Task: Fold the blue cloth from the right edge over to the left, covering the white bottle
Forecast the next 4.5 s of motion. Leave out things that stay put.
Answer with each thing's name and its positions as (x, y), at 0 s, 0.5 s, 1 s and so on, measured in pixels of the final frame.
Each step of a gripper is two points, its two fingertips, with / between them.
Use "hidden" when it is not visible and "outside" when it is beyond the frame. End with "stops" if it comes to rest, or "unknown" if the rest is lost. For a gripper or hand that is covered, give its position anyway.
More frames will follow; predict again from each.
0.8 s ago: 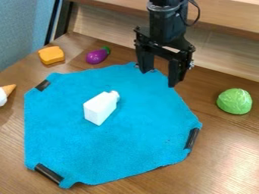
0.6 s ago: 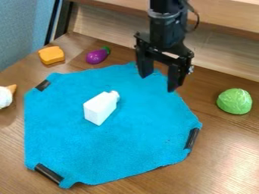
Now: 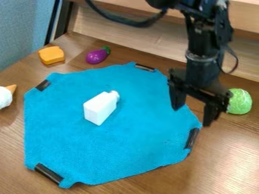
blue cloth: (106, 123) (107, 123) (108, 123) (109, 123) (111, 123) (113, 122) (112, 119) (108, 113) (101, 113) (98, 118)
black robot gripper: (176, 109)/(206, 126) (177, 127)/(205, 146) (177, 133)/(198, 146) (172, 128)/(187, 137) (162, 115)/(173, 120) (152, 102)/(160, 103) (134, 90)/(140, 88) (107, 82)/(113, 81) (90, 94)/(96, 92) (83, 108)/(89, 109)

